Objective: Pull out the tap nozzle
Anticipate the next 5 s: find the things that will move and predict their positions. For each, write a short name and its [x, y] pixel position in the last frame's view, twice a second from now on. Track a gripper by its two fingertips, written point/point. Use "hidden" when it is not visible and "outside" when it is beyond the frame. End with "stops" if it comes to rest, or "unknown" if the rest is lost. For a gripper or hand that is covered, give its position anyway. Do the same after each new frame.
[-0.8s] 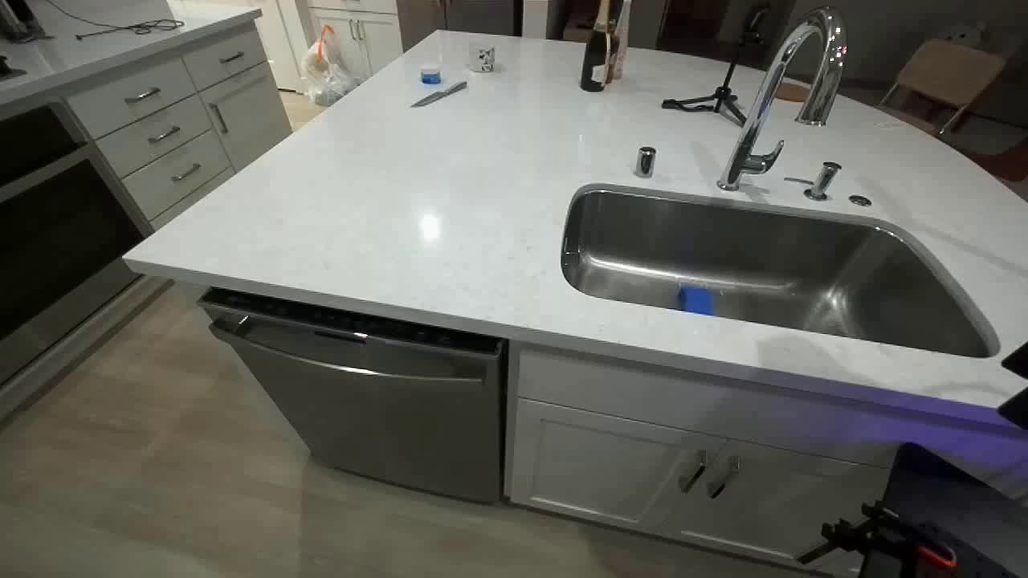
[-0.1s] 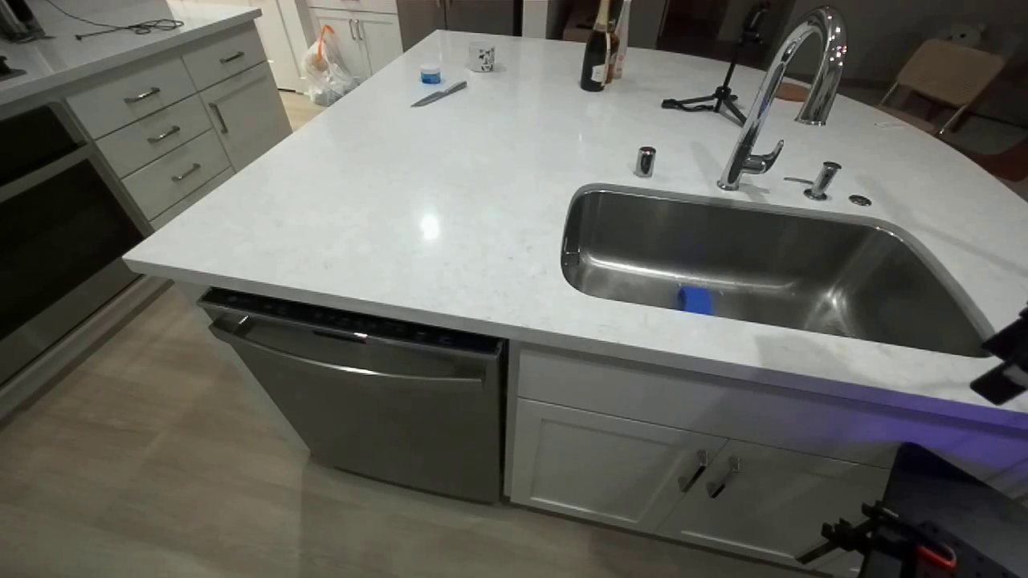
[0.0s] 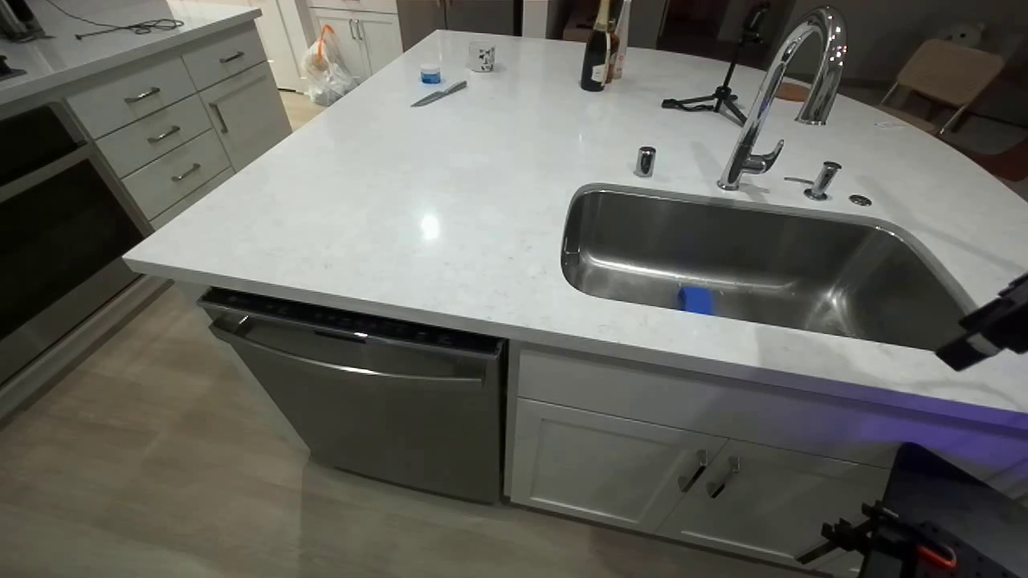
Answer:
gripper: [963, 328]/[946, 358] [904, 246]/[860, 250] [900, 215]/[838, 214] [919, 199]/[849, 195] [917, 176]/[848, 174] [914, 145]/[845, 142] [880, 126]/[816, 121] [871, 100]/[810, 97] [861, 90]/[803, 87] [831, 90]/[798, 89] [809, 93]/[806, 93]

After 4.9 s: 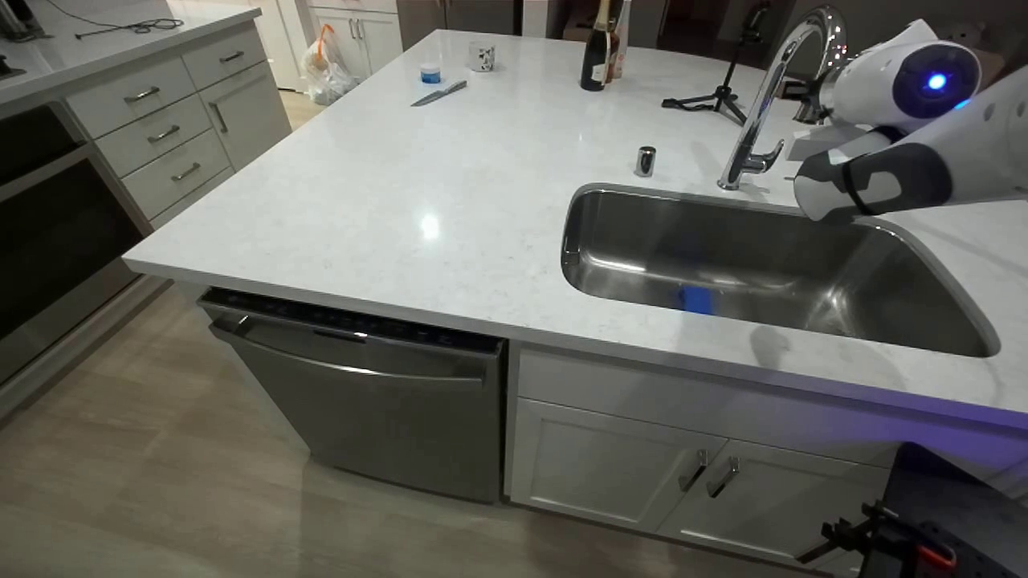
chrome tap nozzle: [819, 88] [807, 97] [795, 107] [783, 120] [771, 153] [759, 185] [757, 207] [753, 182] [753, 158] [760, 159] [761, 162]
gripper: [811, 93]/[805, 93] [806, 95]/[804, 95] [799, 98]/[797, 98] [777, 119]/[775, 119] [770, 138]/[768, 139] [751, 187]/[750, 187] [749, 217]/[744, 218] [768, 235]/[735, 239] [789, 242]/[739, 251] [820, 233]/[765, 246] [863, 239]/[801, 256]

